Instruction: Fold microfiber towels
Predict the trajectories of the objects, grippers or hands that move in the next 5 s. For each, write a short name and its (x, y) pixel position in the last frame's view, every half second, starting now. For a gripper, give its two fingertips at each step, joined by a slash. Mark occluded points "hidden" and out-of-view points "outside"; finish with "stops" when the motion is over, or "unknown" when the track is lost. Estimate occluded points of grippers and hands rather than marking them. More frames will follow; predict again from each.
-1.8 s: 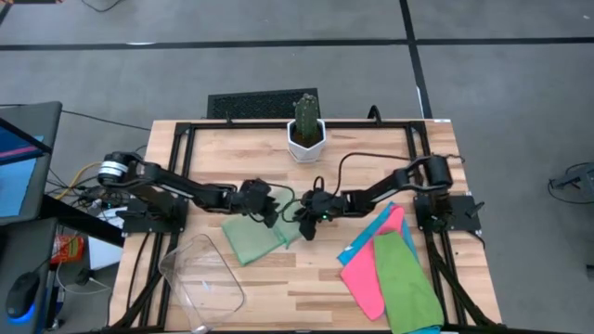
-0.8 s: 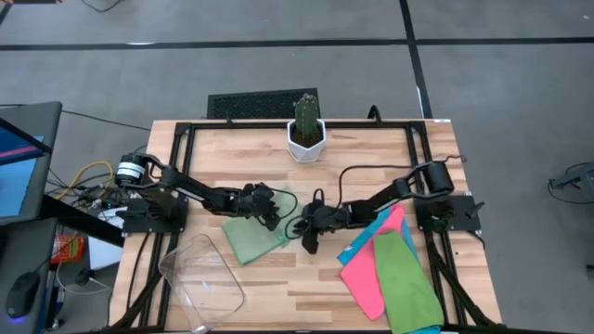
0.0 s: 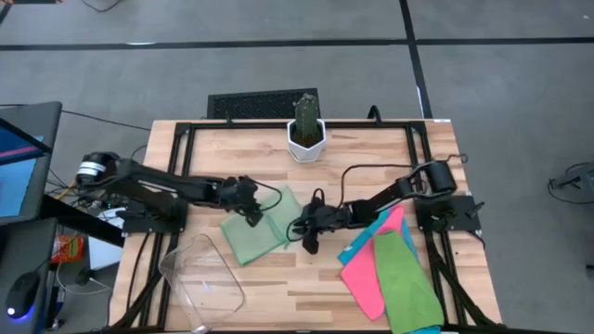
robot's left gripper: (255, 202)/(258, 206) (223, 209)/(226, 214) (220, 217)/(223, 223) (226, 222)/(226, 223) (228, 222)/(228, 223) (228, 219)/(228, 219) (228, 218)/(228, 218) (228, 217)/(228, 218) (229, 217)/(229, 217) (229, 220)/(230, 220) (241, 222)/(241, 222)
robot's right gripper: (292, 231)/(294, 225) (289, 225)/(290, 218) (291, 227)/(292, 220) (284, 229)/(284, 222) (252, 260)/(250, 252) (238, 264)/(236, 256) (241, 266)/(239, 258) (241, 269)/(239, 256) (246, 262)/(245, 253) (250, 256)/(250, 256) (258, 244)/(258, 243)

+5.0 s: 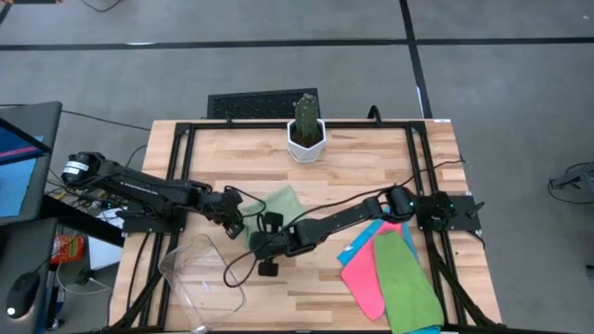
mint green towel: (272, 221) (278, 219) (281, 217) (284, 215) (289, 214) (293, 214) stops
robot's left gripper: (241, 222)/(241, 222) (243, 219)/(243, 219) (252, 215)/(252, 215) (257, 203)/(257, 203) (262, 203)/(262, 203) (276, 203)/(276, 203) (282, 191)/(282, 191) (284, 185)/(284, 185) (286, 182)/(287, 182) (297, 186)/(302, 188) (302, 183)/(308, 187)
robot's right gripper: (258, 244)/(258, 243) (271, 237)/(271, 237) (282, 236)/(282, 235) (286, 235)/(287, 234) (297, 230)/(297, 229) (302, 231)/(303, 229) (308, 224)/(314, 217) (311, 220)/(319, 211) (310, 216)/(319, 207) (301, 229)/(309, 218) (297, 231)/(302, 220)

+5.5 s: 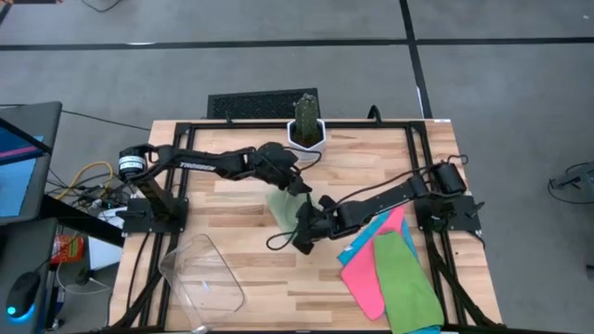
robot's left gripper: (306, 186)/(312, 190) (294, 187)/(298, 192) (259, 178)/(264, 186) (252, 177)/(258, 185) (260, 190)/(266, 199) (260, 195)/(267, 202) (263, 197)/(270, 205) (282, 198)/(283, 208) (299, 205)/(301, 215) (300, 188)/(304, 198) (297, 184)/(303, 192)
robot's right gripper: (302, 224)/(305, 220) (303, 230)/(305, 226) (290, 232)/(295, 220) (299, 215)/(300, 213) (316, 217)/(319, 214) (296, 220)/(301, 212) (313, 191)/(318, 185) (321, 191)/(325, 184) (314, 208)/(316, 204) (310, 211)/(312, 209) (309, 213)/(311, 211)

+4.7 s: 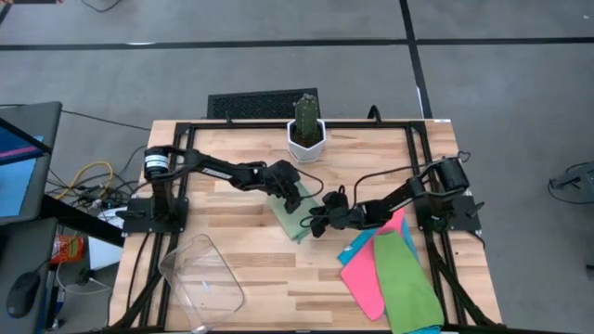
mint green towel: (296, 210) (298, 206) (298, 205) (298, 206) (298, 206) (293, 207) (275, 214) (245, 233) (217, 260) (206, 271) (205, 294)
robot's left gripper: (297, 189)/(302, 198) (300, 183)/(306, 191) (283, 181)/(290, 187) (279, 178)/(288, 189) (285, 191)/(292, 200) (290, 198)/(291, 199) (269, 202)/(269, 203) (243, 220)/(243, 221) (211, 240)/(212, 241) (204, 258)/(204, 258) (205, 292)/(205, 293)
robot's right gripper: (309, 212)/(312, 210) (313, 213)/(315, 211) (319, 222)/(329, 220) (309, 220)/(321, 221) (307, 217)/(318, 220) (305, 214)/(306, 214) (282, 224)/(283, 224) (253, 242)/(254, 242) (221, 275)/(222, 274) (225, 302)/(231, 295) (231, 304)/(238, 297)

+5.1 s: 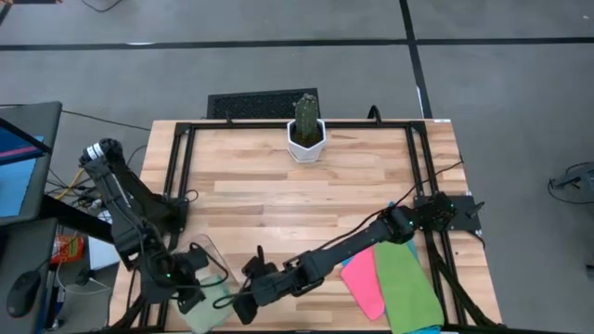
mint green towel: (205, 299) (208, 291) (210, 289) (210, 284) (210, 279) (210, 277) (210, 277) (210, 277) (209, 279) stops
robot's left gripper: (204, 297)/(204, 297) (208, 283)/(208, 284) (207, 277)/(208, 279) (195, 263)/(204, 274) (187, 260)/(197, 269) (217, 252)/(214, 253) (260, 225)/(261, 232) (279, 242)/(286, 252) (260, 276)/(266, 287) (259, 286)/(265, 296) (271, 274)/(275, 282)
robot's right gripper: (235, 302)/(241, 294) (251, 288)/(258, 279) (251, 288)/(258, 279) (251, 287)/(257, 278) (268, 260)/(275, 251) (307, 238)/(314, 228) (333, 225)/(340, 215) (345, 254)/(351, 248) (384, 272)/(398, 264) (380, 242)/(392, 232) (379, 243)/(385, 232)

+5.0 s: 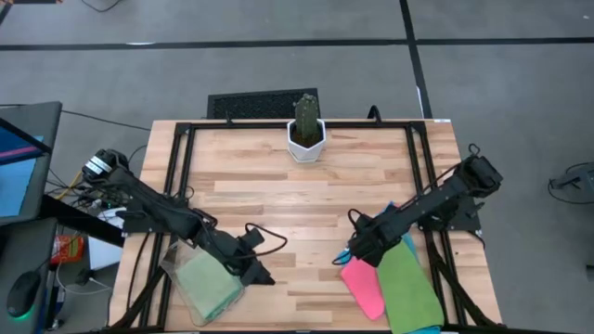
lime green towel: (406, 286) (404, 285) (359, 266) (314, 248) (319, 265) (309, 289) (321, 286) (316, 291) stops
pink towel: (374, 264) (374, 264) (370, 257) (366, 250) stops
robot's left gripper: (271, 274)/(275, 282) (272, 274)/(276, 282) (275, 241)/(275, 249) (281, 207)/(282, 224) (301, 234)/(297, 253) (309, 246)/(303, 261) (311, 250)/(310, 254) (309, 255)/(301, 269) (302, 266)/(292, 279) (307, 257)/(300, 273) (311, 251)/(305, 267)
robot's right gripper: (379, 243)/(385, 232) (370, 238)/(370, 238) (312, 200)/(312, 200) (309, 222)/(309, 221) (314, 257)/(314, 256) (324, 275)/(324, 275) (324, 277)/(324, 276) (326, 279)/(325, 278) (328, 282)/(328, 282) stops

